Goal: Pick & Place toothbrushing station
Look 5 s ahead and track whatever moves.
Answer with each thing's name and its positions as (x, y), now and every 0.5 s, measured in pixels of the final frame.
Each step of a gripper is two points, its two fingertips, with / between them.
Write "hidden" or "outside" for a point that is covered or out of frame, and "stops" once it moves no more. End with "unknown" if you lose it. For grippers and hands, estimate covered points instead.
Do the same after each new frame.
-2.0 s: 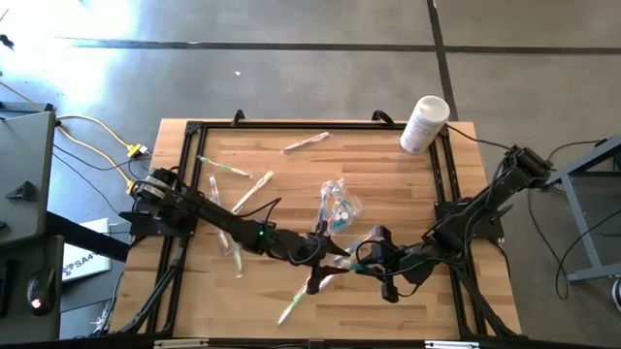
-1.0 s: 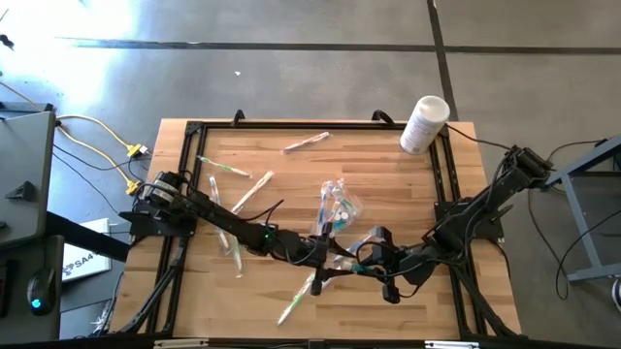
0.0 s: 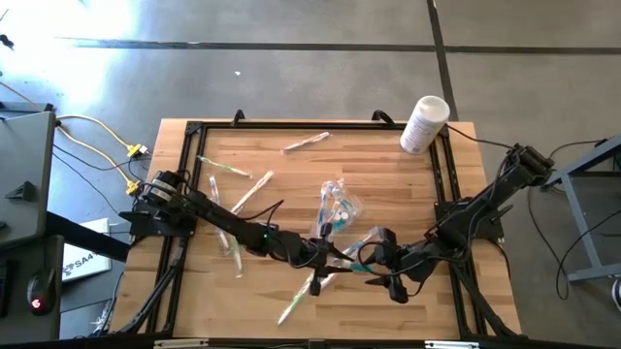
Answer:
small teal and white toothpaste tube: (354, 266) (346, 249) (336, 221) (334, 204) (334, 205) (336, 207) (338, 209) hidden hidden hidden hidden
robot's left gripper: (354, 260)/(353, 267) (343, 240)/(344, 247) (318, 207)/(321, 213) (323, 200)/(326, 205) (326, 202)/(330, 206) (328, 204)/(331, 208) (326, 208)/(329, 213) (326, 208)/(329, 213) (324, 210)/(327, 214) (325, 206)/(332, 216) (327, 205)/(335, 216)
robot's right gripper: (366, 283)/(364, 266) (383, 277)/(382, 258) (390, 279)/(389, 259) stops

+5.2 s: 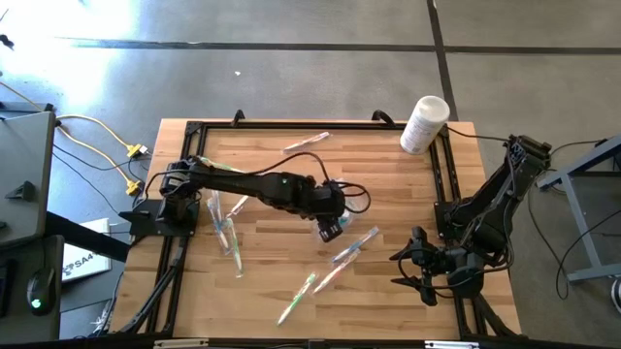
wrapped pale orange toothbrush: (252, 192) (252, 192) (252, 192) (252, 192) (252, 192) (252, 193) (259, 201) (295, 220) (313, 225) (313, 223) (320, 227)
robot's left gripper: (328, 205)/(335, 217) (283, 225)/(290, 240) (256, 198)/(261, 211) (248, 185)/(256, 195) (249, 187)/(256, 197) (252, 193)/(257, 198) (253, 192)/(253, 192) (309, 231)/(309, 232) (330, 219)/(330, 219) (324, 215)/(324, 215) (328, 220)/(328, 221)
robot's right gripper: (391, 281)/(390, 261) (394, 283)/(392, 263) (391, 284)/(390, 264) (387, 286)/(386, 266) (383, 284)/(384, 265) (382, 282)/(383, 262) (381, 277)/(383, 258) (382, 266)/(386, 248) (382, 261)/(387, 243) stops

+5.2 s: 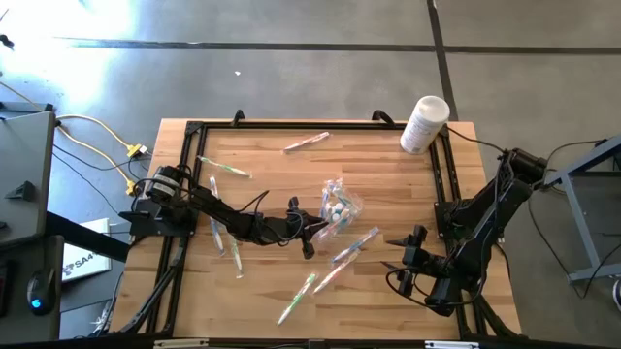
wrapped green toothbrush: (297, 299) (297, 299) (297, 299) (297, 299) (297, 299) (297, 299) (297, 299) (297, 298) (298, 297) (302, 288) (312, 264)
robot's left gripper: (328, 220)/(329, 223) (327, 220)/(328, 224) (326, 221)/(327, 225) (327, 218)/(330, 230) (329, 224)/(331, 237) (312, 265)/(313, 278) (306, 283)/(307, 296) (304, 279)/(307, 291) (299, 280)/(304, 290) (300, 286)/(300, 286) (310, 260)/(310, 260)

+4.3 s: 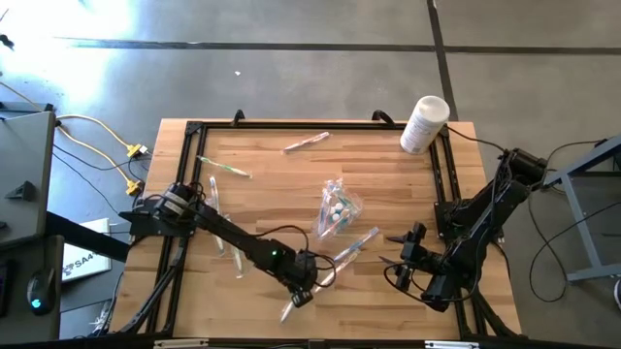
wrapped green toothbrush: (299, 296) (308, 272) (318, 248) (326, 228) (328, 223) (327, 224) (330, 222) (333, 219) stops
robot's left gripper: (299, 285)/(299, 286) (300, 275)/(300, 275) (321, 227)/(321, 227) (338, 213)/(338, 213) (333, 213)/(333, 213) (324, 215)/(324, 215) (328, 218)/(329, 220) (328, 231)/(332, 241) (336, 263)/(339, 274) (333, 263)/(338, 272) (332, 268)/(337, 277)

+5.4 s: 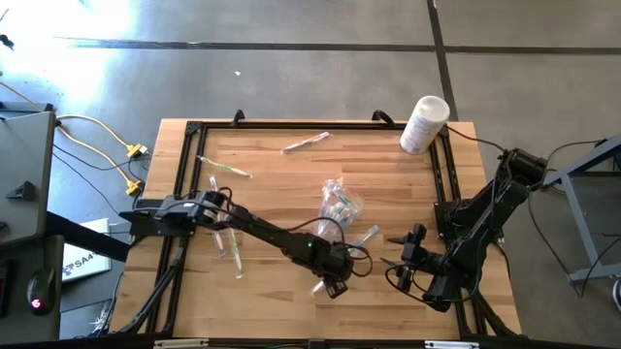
wrapped pink toothbrush: (336, 271) (337, 268) (349, 274) (359, 270) (366, 270) (367, 271) (369, 272) (370, 265) (373, 234) (370, 206) (358, 206)
robot's left gripper: (330, 269)/(334, 276) (334, 269)/(335, 269) (350, 274)/(350, 274) (357, 268)/(357, 268) (358, 268)/(358, 268) (358, 268)/(358, 268) (358, 270)/(358, 270) (356, 266)/(357, 271) (337, 253)/(339, 268) (318, 248)/(322, 262) (315, 257)/(319, 271)
robot's right gripper: (380, 257)/(386, 240) (381, 258)/(386, 241) (381, 259)/(386, 242) (372, 266)/(377, 247) (368, 287)/(369, 266) (365, 283)/(365, 270) (365, 276)/(365, 275) (368, 272)/(368, 272) (375, 231)/(375, 231) (377, 194)/(377, 194) (368, 196)/(368, 196)

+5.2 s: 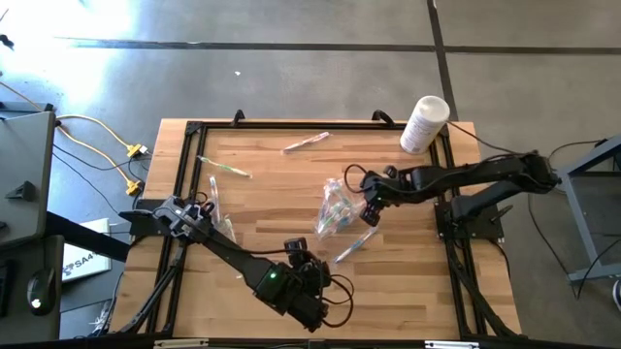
wrapped blue toothbrush: (356, 244) (356, 244) (356, 244) (356, 244) (356, 244) (356, 245) (354, 248) (351, 254) (347, 260) (342, 253) (342, 250)
robot's left gripper: (315, 258)/(318, 272) (315, 258)/(318, 272) (313, 257)/(316, 271) (312, 261)/(314, 275) (311, 262)/(314, 275) (313, 262)/(315, 276) (313, 263)/(315, 277) (324, 267)/(325, 281) (335, 252)/(333, 263) (340, 254)/(336, 259) (340, 255)/(337, 259)
robot's right gripper: (364, 197)/(364, 197) (359, 203)/(363, 196) (349, 196)/(354, 184) (370, 247)/(366, 231) (372, 263)/(370, 248) (358, 251)/(357, 236) (359, 251)/(359, 240) (364, 255)/(364, 254) (357, 268)/(357, 267) (348, 257)/(348, 256) (349, 257)/(349, 256)

